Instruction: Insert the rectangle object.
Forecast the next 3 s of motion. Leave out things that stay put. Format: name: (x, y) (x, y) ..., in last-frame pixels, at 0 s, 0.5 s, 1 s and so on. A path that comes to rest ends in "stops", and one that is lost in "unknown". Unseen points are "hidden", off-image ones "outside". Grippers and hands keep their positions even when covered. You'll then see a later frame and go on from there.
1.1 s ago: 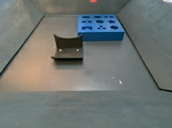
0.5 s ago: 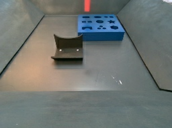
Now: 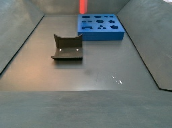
red rectangular peg: (83, 6) (84, 7) (85, 8) (86, 8) (86, 8) stops

